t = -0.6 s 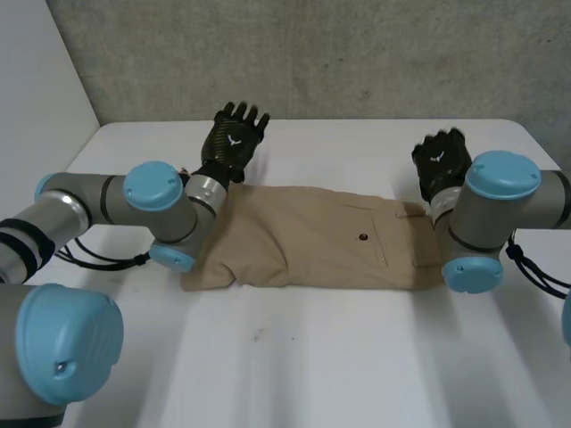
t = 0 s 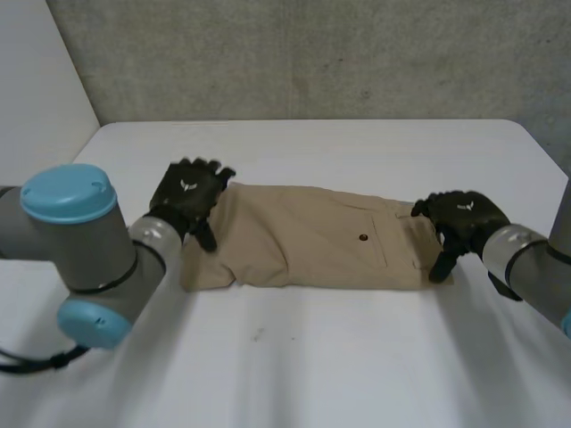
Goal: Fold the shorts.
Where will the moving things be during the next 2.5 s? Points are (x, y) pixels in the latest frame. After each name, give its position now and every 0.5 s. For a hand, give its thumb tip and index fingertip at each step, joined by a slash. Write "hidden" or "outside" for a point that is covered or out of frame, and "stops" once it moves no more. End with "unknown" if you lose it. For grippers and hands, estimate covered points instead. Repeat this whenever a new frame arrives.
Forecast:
tan shorts: (314, 238) (314, 238) (386, 256) (348, 254) (326, 262) (326, 262)
left robot hand: (211, 248)/(233, 172) (210, 282)/(230, 203) (193, 272)/(211, 191) (198, 247)/(216, 162) (240, 240)/(252, 160) (294, 283)/(299, 213)
right robot hand: (434, 279)/(414, 213) (437, 267)/(431, 243) (544, 252)/(532, 234) (362, 197)/(335, 149) (330, 242)/(301, 170) (364, 271)/(346, 210)

